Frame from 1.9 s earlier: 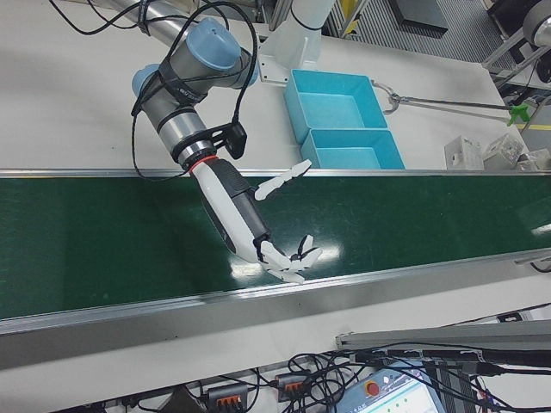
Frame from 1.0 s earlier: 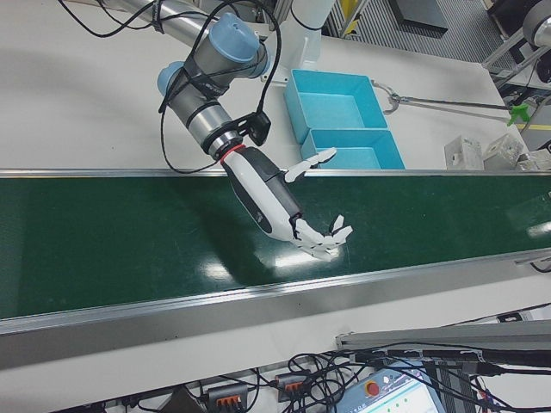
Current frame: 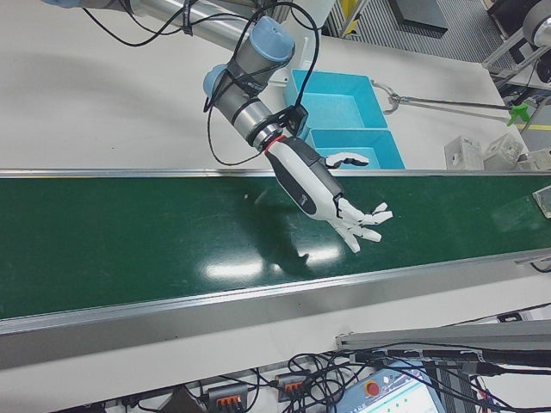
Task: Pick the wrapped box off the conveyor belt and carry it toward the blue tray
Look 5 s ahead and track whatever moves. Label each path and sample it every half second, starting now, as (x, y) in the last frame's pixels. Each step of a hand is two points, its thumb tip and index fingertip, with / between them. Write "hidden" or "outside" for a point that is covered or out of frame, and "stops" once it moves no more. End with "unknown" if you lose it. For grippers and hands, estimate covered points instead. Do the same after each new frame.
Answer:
plastic-wrapped white box: (545, 201) (542, 200) (538, 199) (535, 198) (530, 197) (526, 196) (521, 196) (515, 195) (507, 196) (499, 196) (489, 196)
white five-fingered robot hand: (368, 162)/(386, 205) (367, 159)/(384, 205) (365, 156)/(382, 206) (363, 153)/(380, 207) (354, 151)/(370, 207) (349, 150)/(364, 207) stops

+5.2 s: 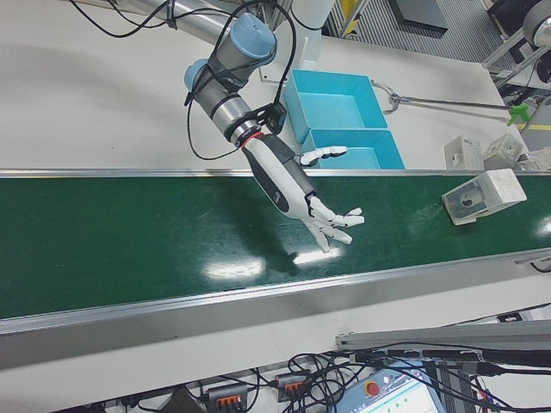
plastic-wrapped white box: (485, 196) (474, 197) (463, 197) (451, 197) (440, 198) (428, 198) (415, 198) (402, 199) (389, 198) (377, 197) (378, 179)
white five-fingered robot hand: (347, 150)/(361, 210) (346, 144)/(361, 217) (345, 138)/(362, 224) (342, 147)/(359, 229) (338, 163)/(353, 233) (338, 165)/(352, 234) (341, 159)/(354, 235) (345, 154)/(357, 236) (356, 158)/(370, 235) (366, 161)/(383, 234) (374, 148)/(392, 214)

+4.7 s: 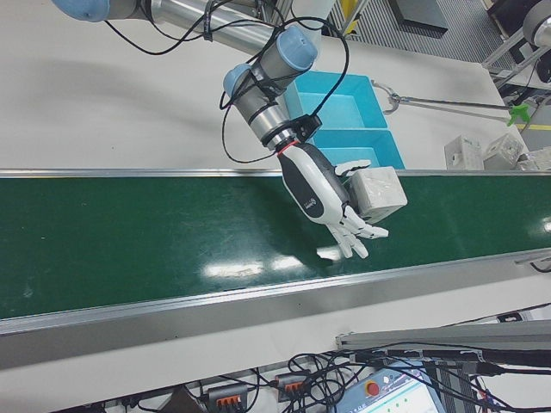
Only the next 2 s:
plastic-wrapped white box: (372, 196) (382, 170) (391, 144) (400, 120) (396, 118)
white five-fingered robot hand: (370, 163)/(388, 233) (376, 140)/(394, 204) (382, 118)/(401, 175) (387, 98)/(407, 148) (385, 96)/(410, 150)

